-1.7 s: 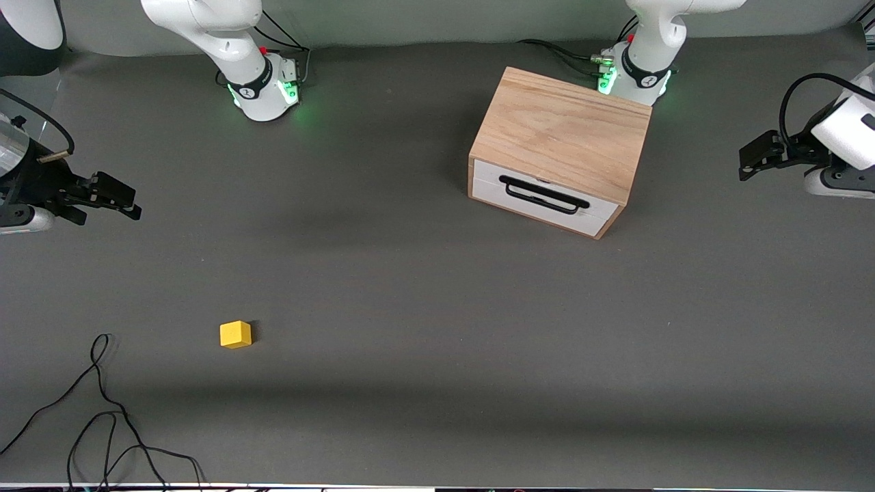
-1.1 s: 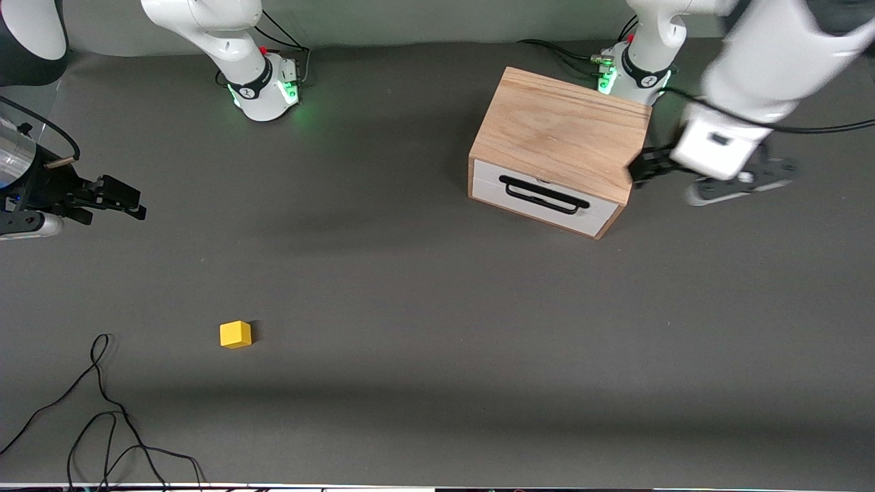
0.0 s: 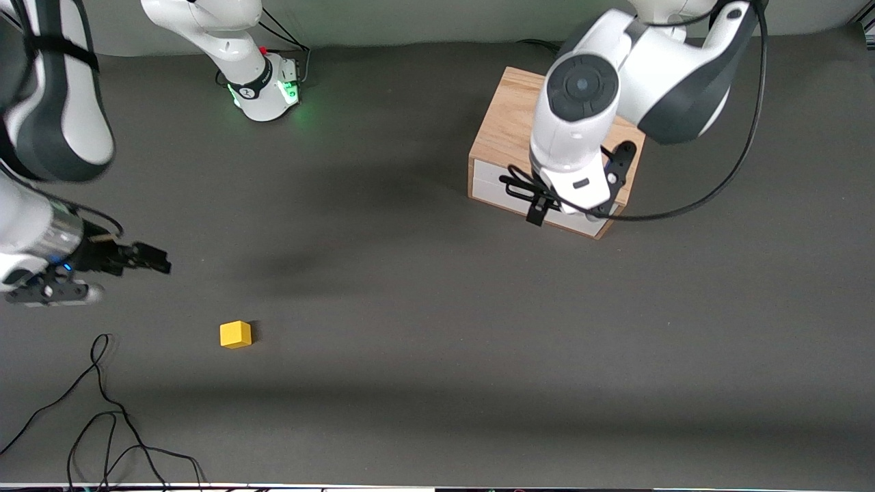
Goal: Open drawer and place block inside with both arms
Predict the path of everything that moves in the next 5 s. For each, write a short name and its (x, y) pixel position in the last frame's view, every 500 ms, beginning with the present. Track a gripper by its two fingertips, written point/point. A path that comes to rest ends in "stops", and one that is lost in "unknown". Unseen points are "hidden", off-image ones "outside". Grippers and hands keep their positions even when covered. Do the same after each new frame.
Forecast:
yellow block: (235, 333) (235, 333) (235, 333) (235, 333) (235, 333) (235, 333) (235, 333) (232, 339) (203, 327) (182, 286) (298, 251)
white-fronted wooden drawer: (552, 164) (552, 164) (552, 164) (552, 164) (552, 164) (551, 167) (547, 182) (541, 199) (538, 209) (533, 224) (533, 224)
robot's left gripper: (539, 215)/(558, 172) (535, 239)/(551, 199) (529, 236)/(544, 199) (528, 233)/(542, 197) (527, 237)/(541, 201) (526, 241)/(540, 205) (519, 261)/(533, 225) (514, 285)/(527, 248) (509, 295)/(522, 258) (504, 313)/(517, 275) (507, 335)/(519, 296)
robot's right gripper: (124, 272)/(168, 270) (164, 313)/(203, 311) (201, 331)/(238, 327) (207, 337)/(244, 331) (215, 339)/(250, 334) (217, 340)/(252, 334) (220, 341)/(251, 336) (226, 345)/(247, 342) (203, 337)/(226, 334) (175, 289)/(203, 290) (297, 241)/(324, 248)

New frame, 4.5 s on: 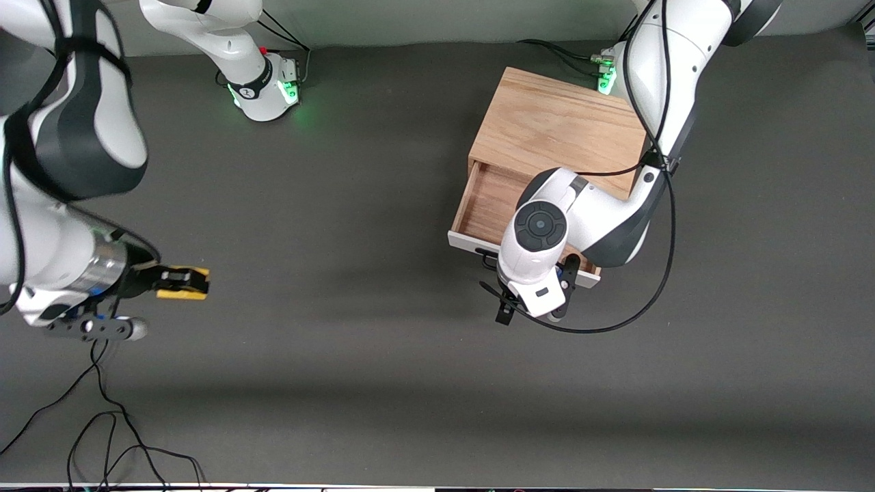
yellow block: (182, 284) (303, 250) (418, 220) hidden hidden hidden hidden hidden (505, 209) stops
robot's left gripper: (504, 314)/(516, 276) (509, 336)/(520, 297) (596, 336)/(613, 292) (713, 286)/(747, 250) (759, 234)/(808, 216) (755, 209)/(810, 201) (757, 194)/(816, 190) (756, 193)/(816, 191) (742, 192)/(803, 192) stops
robot's right gripper: (177, 288)/(205, 289) (300, 240)/(328, 247) (408, 223)/(434, 230) (477, 213)/(501, 219) (483, 217)/(505, 224) (492, 209)/(513, 216) (491, 210)/(515, 218) (488, 208)/(525, 221) (425, 225)/(468, 241) (281, 253)/(327, 265) (131, 258)/(177, 265)

